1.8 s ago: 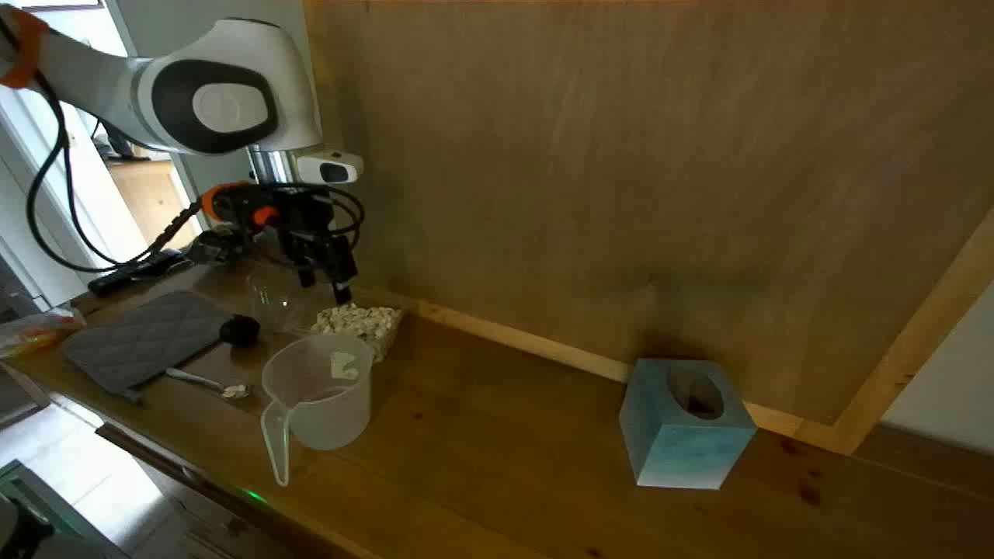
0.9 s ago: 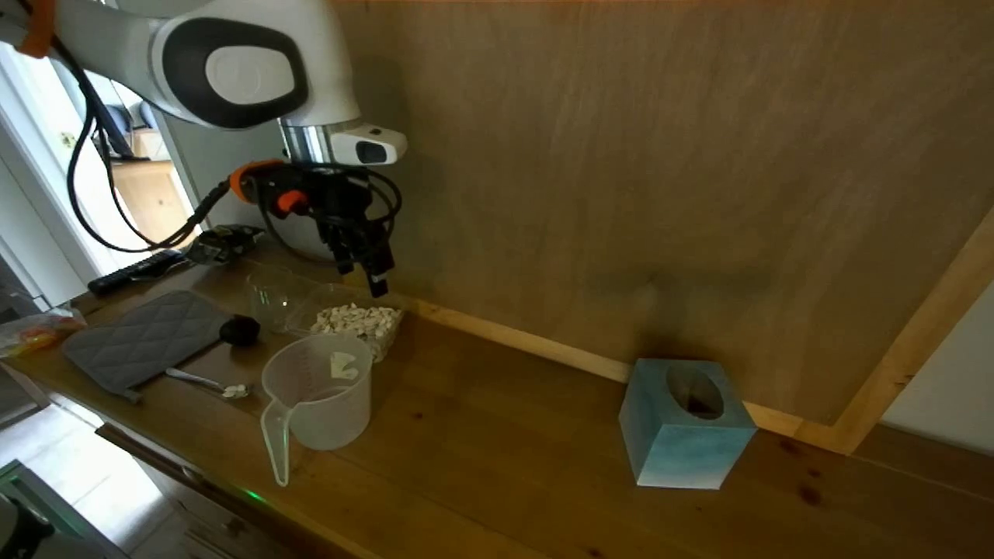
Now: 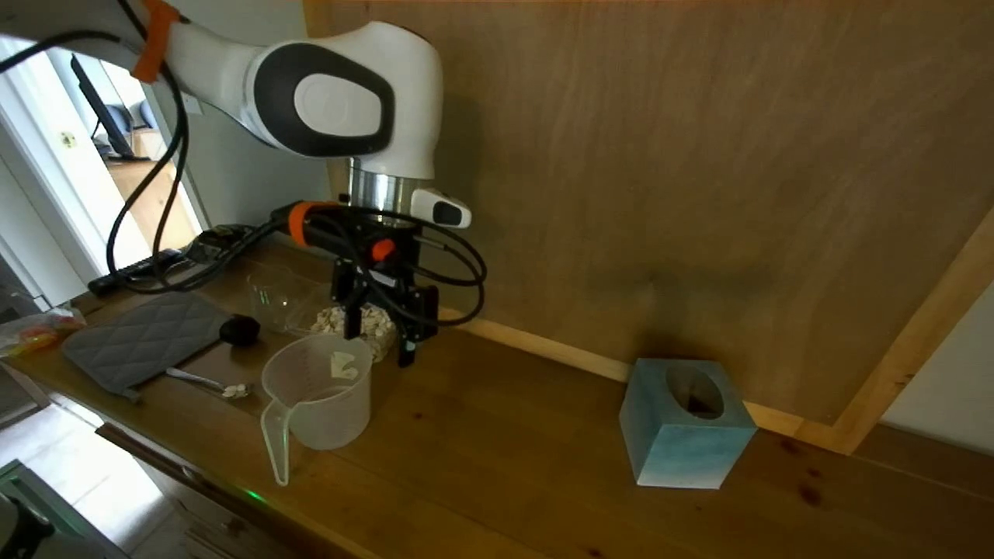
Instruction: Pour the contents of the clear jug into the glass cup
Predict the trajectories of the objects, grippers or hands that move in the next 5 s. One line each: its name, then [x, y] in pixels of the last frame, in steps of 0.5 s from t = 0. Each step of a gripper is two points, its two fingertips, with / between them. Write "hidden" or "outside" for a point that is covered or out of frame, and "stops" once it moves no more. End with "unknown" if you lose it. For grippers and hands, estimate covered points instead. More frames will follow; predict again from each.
gripper: [404, 364]/[355, 340] [401, 379]/[350, 354] [384, 395]/[334, 368] [377, 403]/[336, 381] [367, 400]/[351, 392] [359, 396]/[357, 394] [361, 392]/[358, 391] [364, 377]/[361, 376] [369, 380]/[364, 378] [385, 382]/[351, 370] [382, 377]/[348, 367]

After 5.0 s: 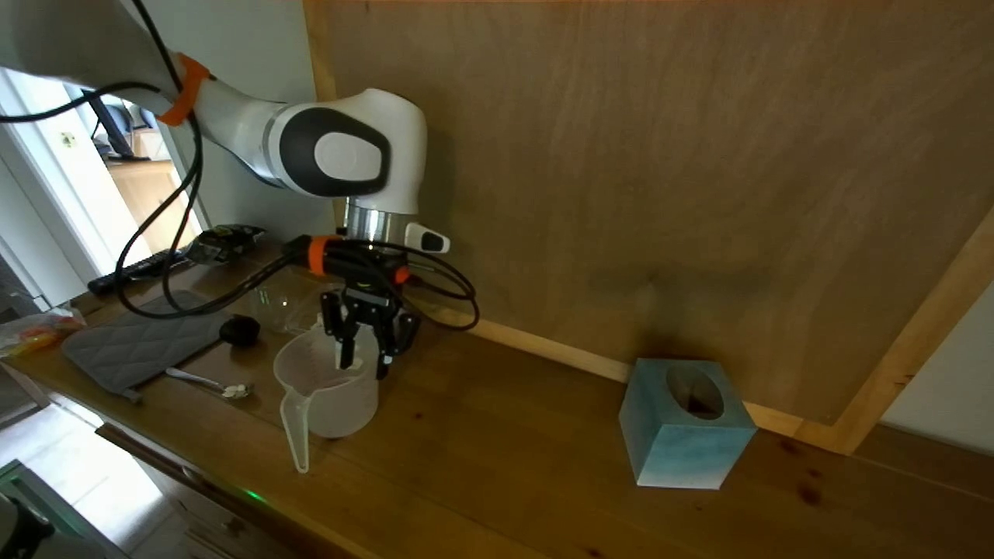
clear plastic measuring jug: [326, 384] [319, 378] [318, 376] [315, 374] [304, 369] [295, 361] [292, 343] [284, 330] [289, 325] [285, 323] [281, 320]
gripper: [382, 377]/[348, 367] [367, 373]/[362, 372] [366, 371]/[363, 370] [364, 363]/[361, 363] [352, 353]/[349, 352] [347, 342]/[344, 342] [343, 317]/[340, 317] [333, 297]/[331, 297] [334, 289]/[331, 290] stops

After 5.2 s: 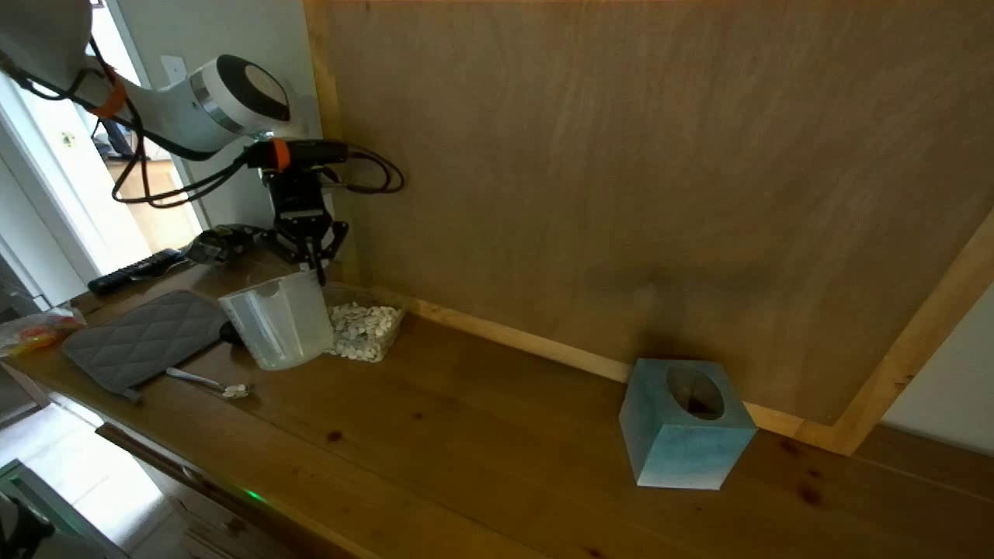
clear plastic measuring jug: [280, 318] [263, 312] [269, 306] [276, 301] [282, 295] [285, 291] [287, 288] [290, 286] [293, 283] [297, 279] [301, 275]
gripper: [323, 283]/[320, 284] [305, 274]/[303, 274] [308, 266]/[305, 267] [310, 261]/[307, 262] [315, 257]/[312, 258] [313, 252]/[311, 253] [312, 250]/[310, 251] [314, 248]/[312, 249] [315, 244]/[313, 246] [315, 240]/[313, 241] [318, 235]/[316, 237]

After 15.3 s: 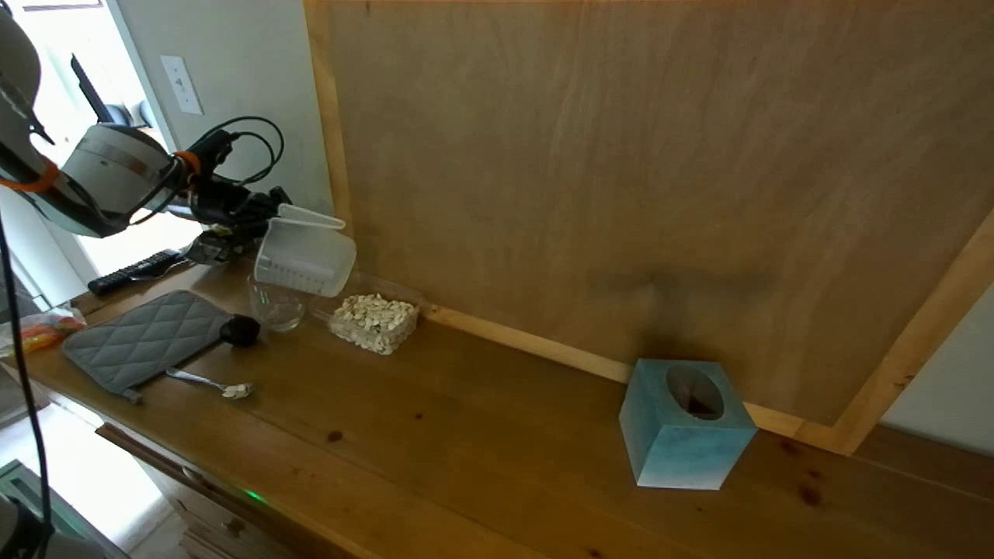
clear plastic measuring jug: [304, 253] [301, 260] [298, 265] [296, 264] [297, 283] [300, 306] [307, 323] [315, 337] [324, 352] [338, 363] [351, 373]
gripper: [306, 220]/[304, 222] [305, 223]/[303, 224] [307, 224]/[305, 225] [310, 221]/[308, 222] [316, 227]/[313, 229] [326, 253]/[324, 255] [333, 277]/[330, 279] [337, 302]/[335, 303] [360, 334]/[357, 333] [382, 350]/[379, 349] [389, 372]/[387, 370]

